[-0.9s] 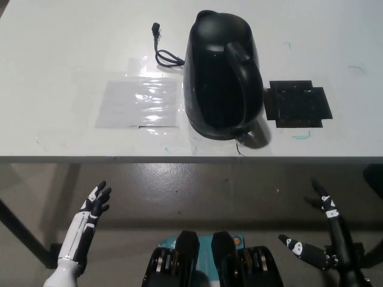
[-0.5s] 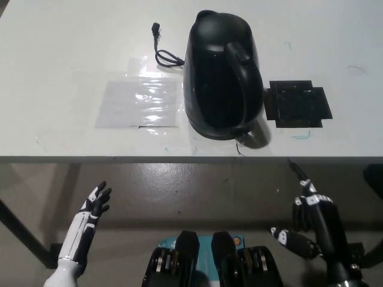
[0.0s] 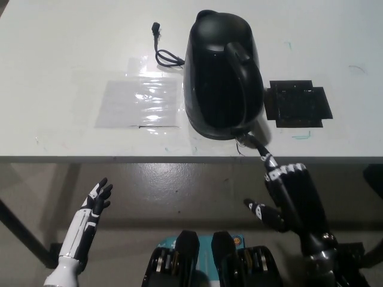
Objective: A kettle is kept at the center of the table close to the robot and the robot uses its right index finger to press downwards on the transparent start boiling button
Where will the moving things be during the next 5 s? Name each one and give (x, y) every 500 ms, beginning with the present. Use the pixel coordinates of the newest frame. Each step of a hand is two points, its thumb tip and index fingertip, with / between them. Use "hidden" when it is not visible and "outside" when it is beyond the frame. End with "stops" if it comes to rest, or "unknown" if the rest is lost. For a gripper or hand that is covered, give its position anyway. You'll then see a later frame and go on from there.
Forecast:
left robot hand: (109, 193)/(107, 179) (112, 190)/(108, 176) (113, 188)/(110, 175) (114, 188)/(110, 175) (114, 187)/(110, 173) (114, 185)/(111, 171) stops
right robot hand: (245, 202)/(247, 135) (247, 198)/(245, 135) (250, 197)/(246, 135) (248, 193)/(246, 134) (248, 195)/(245, 136) (249, 196)/(244, 137) (249, 192)/(244, 135) (249, 193)/(244, 136) (248, 191)/(245, 135) (245, 185)/(247, 129) (249, 189)/(263, 122)

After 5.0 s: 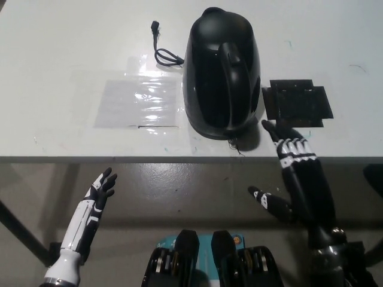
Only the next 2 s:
right robot hand: (249, 189)/(263, 122) (284, 218)/(319, 147) (306, 226)/(355, 160) (311, 227)/(356, 160) (305, 229)/(346, 162)

